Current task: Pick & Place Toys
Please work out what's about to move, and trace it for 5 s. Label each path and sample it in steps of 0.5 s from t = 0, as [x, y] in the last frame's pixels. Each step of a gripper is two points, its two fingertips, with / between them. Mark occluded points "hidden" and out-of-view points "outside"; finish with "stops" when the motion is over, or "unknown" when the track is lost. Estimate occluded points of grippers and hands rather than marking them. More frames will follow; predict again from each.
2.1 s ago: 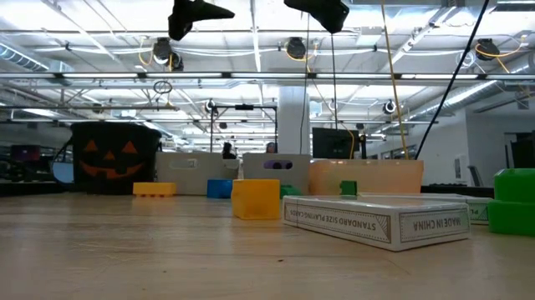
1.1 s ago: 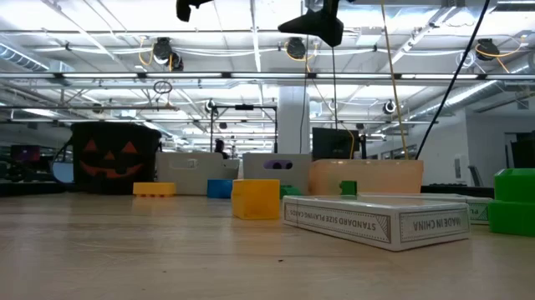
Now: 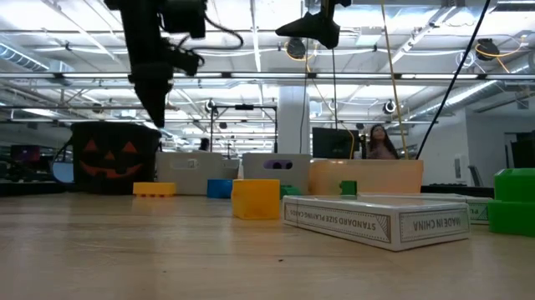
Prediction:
robot's left gripper: [160, 127]/[162, 129] [153, 155]/[151, 160] [153, 175]/[151, 181] [155, 178]/[154, 182] [137, 169]/[145, 176] [130, 167]/[154, 174] [121, 179]/[151, 182] [133, 162]/[163, 161] [135, 174]/[164, 175] [135, 183]/[164, 184] [123, 191]/[152, 190]

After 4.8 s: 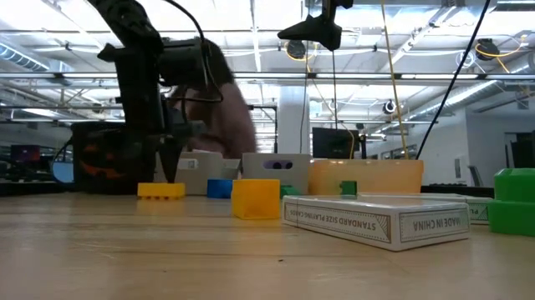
long yellow toy brick: [161, 191] [140, 178] [131, 166] [154, 168] [177, 169] [207, 185] [214, 190] stops
robot's left gripper: [132, 187]/[162, 187] [124, 177]/[151, 173] [121, 164]/[144, 161] [110, 185]/[134, 187] [155, 177]/[179, 170] [208, 118]/[227, 93] [197, 127]/[213, 109] [207, 153]/[220, 145] [200, 181]/[212, 178] [199, 185]/[213, 185] [203, 185]/[209, 185]
robot's right gripper: outside/[279, 35] outside/[278, 34] outside/[278, 33] outside/[277, 32] outside/[277, 34] [275, 21]/[280, 61] [280, 21]/[285, 62] [300, 23]/[307, 58] stops

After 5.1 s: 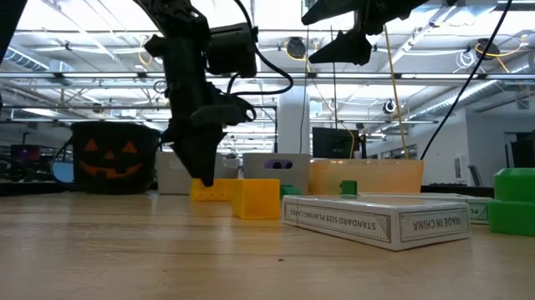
long yellow toy brick: [213, 190] [211, 188] [208, 189] [208, 189] [207, 190] [205, 190] [204, 176] [207, 102] [228, 25] [252, 4] [265, 1]
robot's left gripper: [203, 185]/[209, 185] [200, 180]/[203, 180] [198, 181]/[204, 180] [196, 181]/[206, 180] [180, 191]/[195, 192] [193, 191]/[208, 190] [192, 199]/[198, 199] [199, 102]/[201, 94] [224, 38]/[224, 25] [254, 14]/outside [263, 14]/outside
robot's right gripper: [302, 24]/[310, 61] [301, 23]/[310, 60] [301, 22]/[310, 61] [301, 22]/[309, 60] [301, 22]/[309, 60] [301, 22]/[309, 60] [300, 22]/[310, 61] [299, 18]/[307, 57] outside/[277, 37] outside/[265, 28] outside/[262, 25]

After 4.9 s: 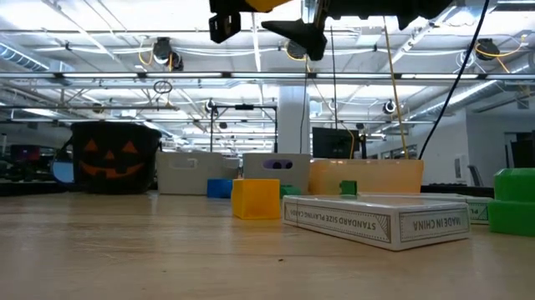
long yellow toy brick: [264, 0] [266, 3] [266, 4] [270, 5] [287, 3] [305, 1] [320, 30] [332, 81] [345, 132] [335, 146] [337, 162]
robot's left gripper: [266, 9]/outside [263, 14]/outside [263, 20]/outside [269, 20]/outside [267, 23]/outside outside outside outside outside outside outside
robot's right gripper: outside/[262, 25] outside/[263, 19] outside/[265, 4] outside/[267, 3] outside/[283, 6] outside/[306, 0] [312, 10]/[313, 19] [328, 83]/[333, 87] [341, 125]/[345, 129] [329, 140]/[332, 143] [333, 163]/[336, 166]

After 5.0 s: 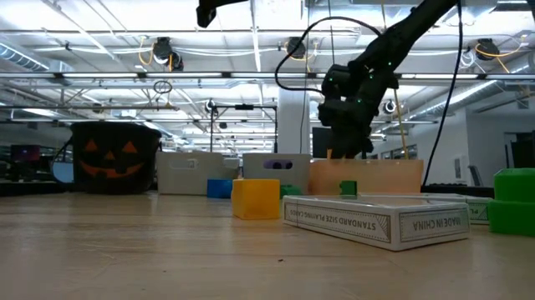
robot's right gripper: [333, 163]/[336, 166] [327, 175]/[330, 177] [323, 173]/[326, 176] [316, 170]/[321, 174] [319, 165]/[326, 168] [320, 125]/[326, 126] [317, 65]/[325, 72] [307, 30]/[310, 45] outside/[303, 2] outside/[302, 16] outside

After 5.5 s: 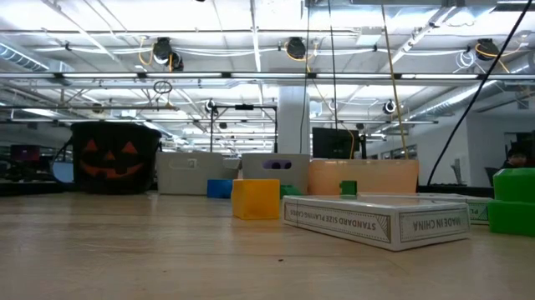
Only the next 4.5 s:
square yellow toy block: [256, 199] [256, 199] [256, 199] [256, 199] [256, 199] [256, 199] [256, 199] [256, 199] [261, 198] [267, 198]
robot's left gripper: outside [226, 6]/outside [230, 45]/[228, 1] [238, 48]/[224, 15] [250, 61]/[230, 44] [278, 107]/[248, 105] [252, 134]/[208, 127] [284, 145]/[240, 148] [273, 176]/[230, 182] [283, 176]/[243, 180]
robot's right gripper: outside outside/[412, 2] outside/[397, 6] [424, 3]/[412, 26] [399, 13]/[394, 43] [388, 22]/[386, 50] [394, 20]/[391, 49] [393, 19]/[391, 48] stops

